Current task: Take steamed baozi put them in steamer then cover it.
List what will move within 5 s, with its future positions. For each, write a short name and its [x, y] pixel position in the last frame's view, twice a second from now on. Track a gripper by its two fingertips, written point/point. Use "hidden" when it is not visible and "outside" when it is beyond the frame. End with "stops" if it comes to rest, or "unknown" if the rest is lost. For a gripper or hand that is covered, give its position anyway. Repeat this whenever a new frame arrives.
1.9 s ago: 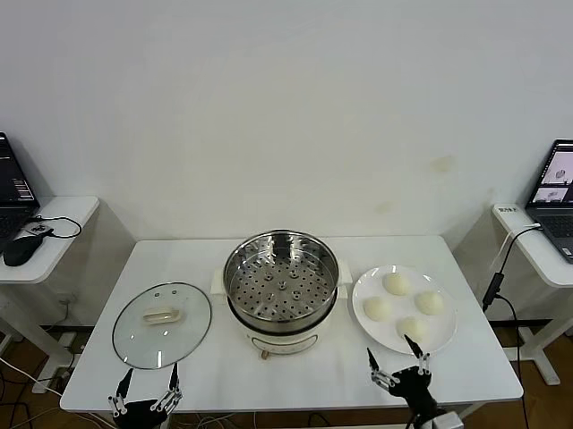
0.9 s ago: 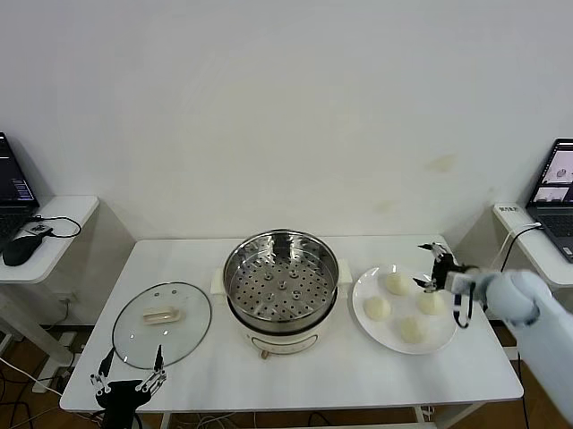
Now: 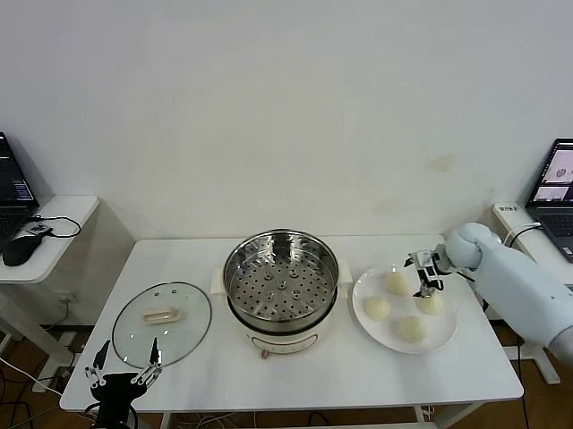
white steamed baozi: [397, 283] [397, 283] [397, 282] [400, 274] [356, 260] [313, 246] [284, 242] [278, 251] stops
robot's left gripper: [107, 341]/[153, 338] [106, 341]/[152, 338] [107, 339]/[153, 337] [109, 336]/[155, 333] [112, 331]/[158, 329] [107, 324]/[154, 323] [101, 324]/[149, 322] [103, 323]/[150, 320] [103, 321]/[151, 319] [107, 317]/[155, 316] [106, 317]/[154, 317]
robot's right gripper: [406, 268]/[413, 296] [399, 273]/[406, 298] [398, 274]/[404, 294] [400, 258]/[405, 277] [367, 209]/[374, 230] [303, 215]/[316, 235] [271, 241]/[289, 256] [272, 248]/[292, 259] [269, 228]/[295, 247] [338, 218]/[354, 250] [392, 257]/[403, 290]

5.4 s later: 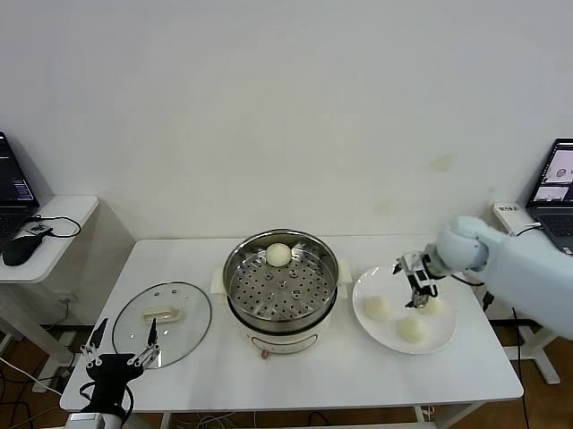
white steamed baozi: [377, 308] [378, 308] [379, 308] [381, 284] [384, 260] [324, 255] [271, 255] [250, 272] stops
robot's left gripper: [104, 319]/[151, 319] [105, 319]/[152, 319] [106, 318]/[153, 318] [106, 317]/[153, 317] [106, 314]/[153, 314] [102, 312]/[150, 311] [96, 309]/[145, 308] [98, 309]/[146, 308] [101, 307]/[149, 306] [109, 310]/[157, 310] [109, 315]/[157, 315]
robot's right gripper: [394, 283]/[405, 313] [382, 294]/[392, 323] [377, 297]/[384, 322] [378, 296]/[384, 316] [379, 240]/[385, 262] [316, 221]/[321, 246] [265, 249]/[269, 273] [252, 263]/[255, 287] [268, 239]/[274, 271] [355, 238]/[368, 272] [409, 288]/[422, 322]

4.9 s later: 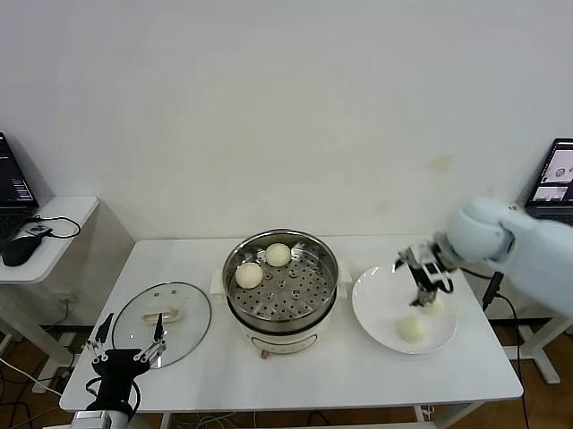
white steamed baozi: [412, 329] [412, 329] [412, 329] [413, 323] [406, 291] [359, 240] [298, 258] [282, 280] [273, 297] stops
robot's left gripper: [110, 314]/[157, 314] [107, 320]/[154, 319] [105, 319]/[153, 319] [104, 318]/[152, 317] [103, 315]/[151, 314] [103, 313]/[151, 312] [93, 313]/[143, 311] [95, 314]/[144, 311] [96, 314]/[145, 311] [97, 311]/[146, 308] [102, 306]/[151, 305]
robot's right gripper: [402, 279]/[415, 313] [419, 309]/[433, 341] [414, 317]/[425, 347] [407, 318]/[414, 340] [406, 277]/[412, 299] [343, 224]/[351, 248] [284, 255]/[300, 275] [265, 284]/[287, 297] [263, 296]/[288, 306] [263, 279]/[296, 295] [327, 236]/[348, 266]

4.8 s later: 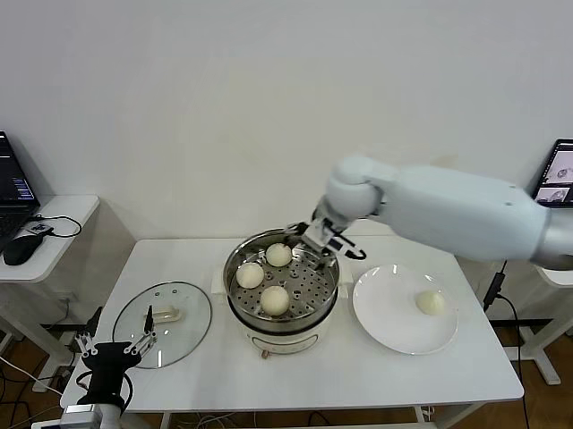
white steamed baozi: [430, 302] [430, 302] [430, 302] [430, 302] [430, 302] [429, 301] [426, 292] [412, 248] [332, 232] [304, 260] [304, 272]
robot's right gripper: [293, 246]/[320, 271] [382, 248]/[396, 280] [436, 275]/[445, 306] [438, 286]/[445, 316] [432, 290]/[437, 318] [427, 290]/[432, 315] [431, 289]/[435, 310] [407, 238]/[411, 261] [331, 224]/[334, 249] [308, 252]/[309, 276] [306, 263]/[308, 286]

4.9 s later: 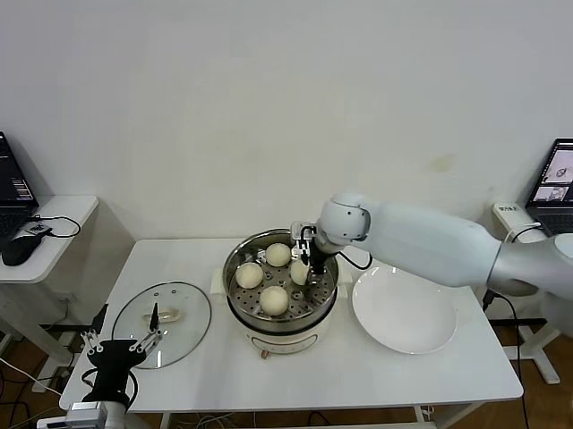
glass lid with cream handle: [162, 325] [162, 325] [162, 325] [162, 325] [162, 325] [162, 325] [162, 325] [162, 325] [163, 324] [155, 322] [148, 319]
robot's left gripper: [104, 305]/[153, 304] [105, 304]/[154, 303] [104, 304]/[152, 303] [103, 309]/[149, 311] [114, 310]/[138, 329] [141, 308]/[148, 330] [148, 294]/[152, 315] [150, 285]/[154, 306] [149, 284]/[156, 305] [151, 291]/[154, 299] [142, 290]/[144, 292]
robot's right gripper: [306, 263]/[307, 286] [306, 254]/[307, 284] [305, 234]/[297, 267] [343, 216]/[316, 241] [452, 241]/[413, 250] [519, 258]/[472, 260] [532, 272]/[483, 272] [530, 279]/[482, 278] [523, 284]/[476, 284] [512, 286]/[466, 287] [508, 284]/[463, 286]

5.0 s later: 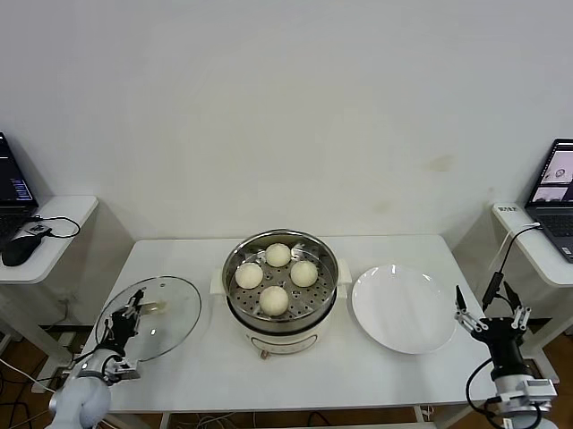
glass lid with cream handle: [148, 319] [141, 291] [160, 269] [210, 261] [251, 261] [275, 267] [281, 271] stops
robot's left gripper: [142, 290]/[144, 292] [110, 265]/[112, 267] [140, 231]/[142, 234] [197, 225]/[198, 228] [243, 222]/[244, 225] [270, 230]/[270, 233] [275, 237]/[276, 240] [277, 240]/[278, 243] [274, 238]/[277, 253] [236, 248]/[253, 276] [150, 297]/[194, 310]
robot's right gripper: [508, 284]/[463, 286] [495, 285]/[451, 288] [470, 290]/[428, 295] [458, 294]/[418, 299] [455, 302]/[415, 308] [455, 305]/[415, 311] [454, 306]/[414, 312] [451, 307]/[412, 313] [447, 308]/[408, 315] [444, 311]/[405, 318] [428, 325]/[391, 334]

